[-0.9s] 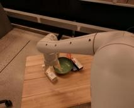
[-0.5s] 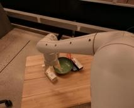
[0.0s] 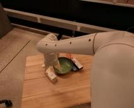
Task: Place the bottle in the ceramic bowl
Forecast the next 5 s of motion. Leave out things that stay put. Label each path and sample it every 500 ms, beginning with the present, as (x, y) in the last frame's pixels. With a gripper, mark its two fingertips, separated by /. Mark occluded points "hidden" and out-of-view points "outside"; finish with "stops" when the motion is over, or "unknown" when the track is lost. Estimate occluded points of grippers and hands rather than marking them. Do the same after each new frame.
robot's right gripper: (47, 71)/(60, 69) (47, 71)/(60, 69) (47, 71)/(60, 69) (50, 63)/(62, 60) (52, 58)/(63, 54) (51, 61)/(62, 58) (46, 68)/(57, 64) (43, 68)/(53, 64) (41, 69)/(51, 64) (40, 71)/(50, 66) (41, 72)/(50, 66)

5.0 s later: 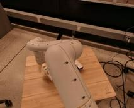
small white bottle: (50, 74) (50, 74) (49, 74) (47, 74) hidden hidden (56, 66) (60, 66) hidden hidden hidden
robot's right gripper: (41, 72)/(50, 66) (41, 74)/(51, 69) (42, 75)/(49, 70) (44, 72)/(45, 72) (42, 66)/(43, 65) (49, 61)/(50, 60) (53, 61)/(54, 60) (57, 60)/(58, 60) (63, 61)/(64, 61) (63, 59)/(64, 59) (62, 59)/(64, 58)

